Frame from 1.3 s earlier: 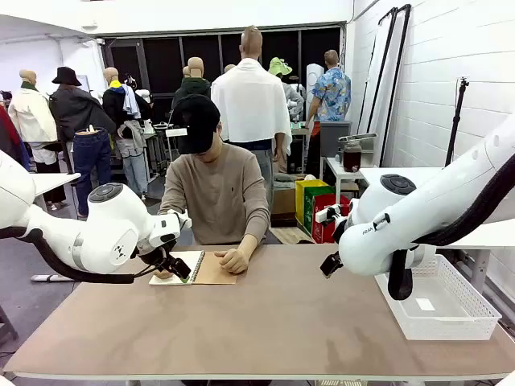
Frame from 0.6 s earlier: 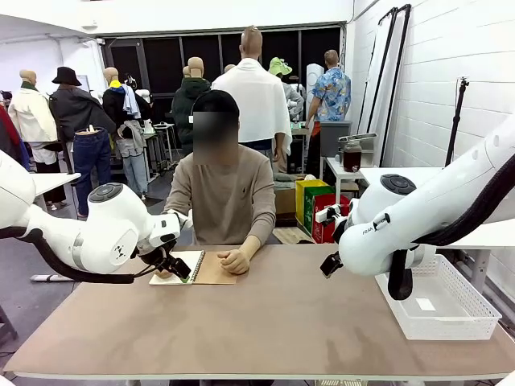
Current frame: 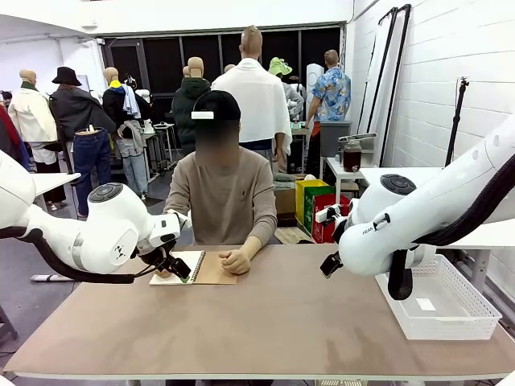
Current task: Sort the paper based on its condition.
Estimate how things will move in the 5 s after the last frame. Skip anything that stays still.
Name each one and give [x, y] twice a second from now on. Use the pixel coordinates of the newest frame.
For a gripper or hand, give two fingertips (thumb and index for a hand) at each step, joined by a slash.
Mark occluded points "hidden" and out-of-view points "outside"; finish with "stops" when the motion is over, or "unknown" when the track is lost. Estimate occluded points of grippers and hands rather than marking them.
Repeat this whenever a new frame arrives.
orange pencil: hidden hidden hidden [159, 252] [167, 249] [169, 257] stops
hand on the left: [173, 269]/[170, 275] [173, 266]/[171, 272] [173, 263]/[172, 269] [174, 261]/[174, 266] [182, 261]/[180, 266] [183, 266]/[181, 271] [184, 268]/[181, 273] [184, 269]/[182, 274] [183, 268]/[180, 274] stops
hand on the right: [219, 256]/[221, 263] [216, 262]/[219, 268] [213, 268]/[217, 273] [210, 273]/[215, 277] [196, 264]/[193, 271] [193, 265]/[190, 273] stops
robot's left gripper: [181, 278]/[157, 266] [182, 269]/[158, 257] [178, 243]/[153, 230] [174, 227]/[149, 214] [174, 223]/[148, 210] stops
robot's right gripper: [345, 259]/[322, 273] [345, 253]/[322, 267] [347, 230]/[323, 242] [351, 211]/[327, 224] stops

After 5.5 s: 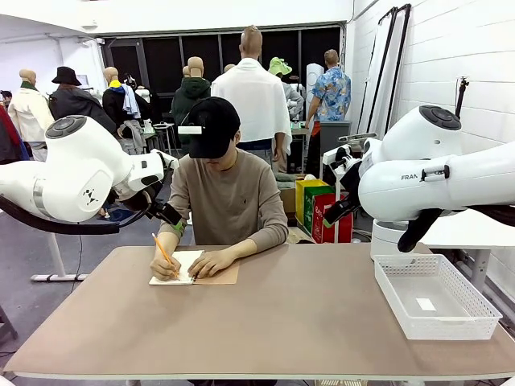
orange pencil: [166, 257] [163, 257] [162, 257] [161, 256] [159, 256] [157, 256] [155, 256] [154, 256] [153, 257] stops
hand on the left: [178, 269]/[175, 273] [176, 268]/[173, 273] [175, 268]/[171, 273] [174, 268]/[170, 273] [172, 268]/[168, 273] [170, 268]/[165, 273] [168, 268]/[164, 273] [165, 268]/[162, 273] [164, 268]/[161, 274] [163, 269]/[159, 274] [161, 269]/[157, 274]

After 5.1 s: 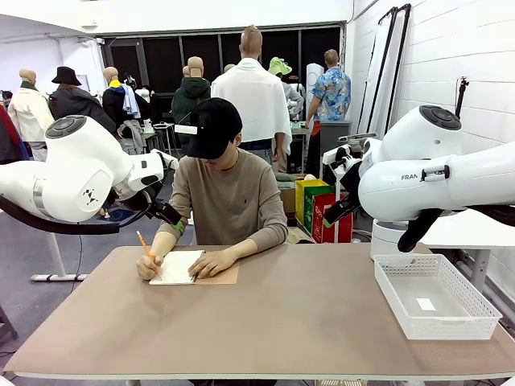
orange pencil: [149, 256] [147, 256] [145, 256] [145, 256] [144, 255] [152, 257] [183, 251] [223, 260] [248, 269] stops
hand on the left: [160, 269]/[156, 273] [158, 269]/[154, 273] [156, 269]/[152, 273] [154, 268]/[150, 273] [153, 267]/[149, 273] [155, 266]/[150, 268] [184, 251]/[179, 256] [185, 263]/[181, 273] [186, 277]/[181, 287] [188, 273]/[181, 280] [188, 270]/[186, 277]
hand on the right: [191, 268]/[189, 276] [191, 268]/[189, 276] [191, 268]/[189, 276] [191, 268]/[189, 276] [191, 268]/[189, 276] [191, 268]/[190, 276] [195, 248]/[196, 255] [223, 257]/[229, 260] [243, 268]/[251, 268] [242, 269]/[251, 268] [211, 269]/[215, 276]

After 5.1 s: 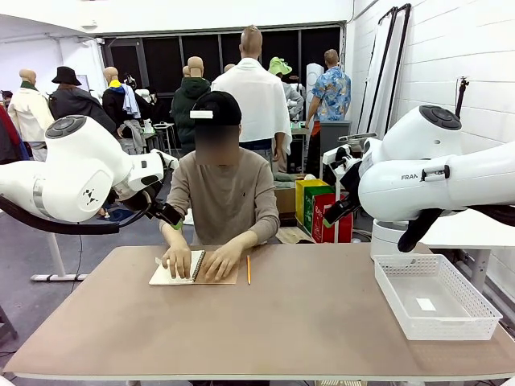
white paper sheet: [178, 265] [179, 262] [185, 252] [190, 243] [179, 250] [185, 240] [191, 229] [196, 224] [197, 227] [196, 235] [201, 230]
hand on the left: [188, 269]/[188, 277] [196, 265]/[191, 277] [211, 253]/[205, 264] [218, 240]/[211, 249] [196, 248]/[185, 257] [204, 239]/[195, 248] [212, 229]/[205, 238] [206, 218]/[208, 221] [200, 218]/[206, 219] [195, 225]/[201, 227] [205, 220]/[202, 225]
hand on the right: [204, 269]/[206, 278] [199, 273]/[200, 284] [197, 275]/[199, 284] [197, 275]/[199, 284] [197, 275]/[199, 284] [197, 275]/[199, 284] [197, 275]/[199, 284] [201, 273]/[204, 281] [202, 264]/[206, 271] [202, 249]/[205, 257] [220, 231]/[220, 236]

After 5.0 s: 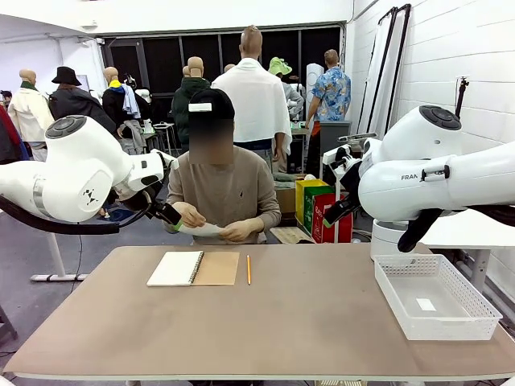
white paper sheet: [201, 230] [240, 209] [278, 234] [280, 234] [283, 236] [287, 237] stops
hand on the left: [205, 220]/[202, 225] [174, 234]/[168, 237] [179, 242]/[172, 247] [179, 241]/[173, 247] [178, 242]/[173, 248] stops
hand on the right: [220, 231]/[220, 236] [259, 219]/[255, 224] [288, 232]/[284, 242] [291, 232]/[285, 242] [294, 234]/[289, 244] [298, 236]/[292, 247] stops
robot's right gripper: [350, 209]/[326, 222] [350, 209]/[326, 222] [350, 209]/[326, 222] [351, 211]/[326, 224] [351, 223]/[323, 223] [350, 233]/[321, 228] [351, 232]/[321, 226] [334, 241]/[310, 218] [325, 245]/[309, 216] [317, 257]/[302, 227] [314, 254]/[301, 224]

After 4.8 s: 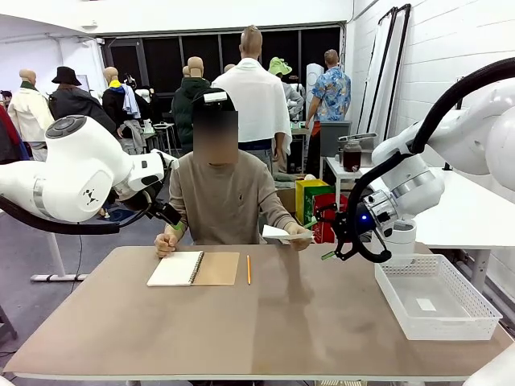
orange pencil: [249, 270] [249, 270] [249, 270] [249, 270] [249, 270] [249, 270] [249, 270] [249, 270] [221, 254] [184, 237] [161, 242]
white paper sheet: [287, 233] [288, 235] [289, 235] [290, 235] [290, 234] [291, 235] [307, 223] [353, 237] [368, 242] [379, 243] [398, 255]
hand on the left: [175, 243]/[174, 249] [175, 243]/[174, 249] [175, 243]/[174, 249] [175, 243]/[174, 249] [175, 243]/[174, 249] [175, 243]/[174, 249] [175, 243]/[174, 249] [175, 243]/[174, 249] [183, 240]/[183, 247] [184, 238]/[183, 244] [172, 249]/[170, 256]
hand on the right: [299, 232]/[293, 243] [299, 233]/[294, 244] [300, 233]/[294, 244] [300, 233]/[295, 244] [300, 233]/[295, 244] [301, 233]/[296, 244] [306, 240]/[313, 252] [256, 262]/[263, 263] [221, 248]/[225, 251] [196, 237]/[197, 245] [194, 256]/[193, 264]
robot's right gripper: [317, 256]/[303, 226] [307, 255]/[298, 224] [309, 252]/[303, 228] [302, 244]/[299, 229] [299, 239]/[298, 232] [301, 233]/[301, 233] [317, 219]/[317, 219] [365, 232]/[365, 231] [383, 238]/[382, 238] [391, 236]/[391, 236] [414, 253]/[414, 253]

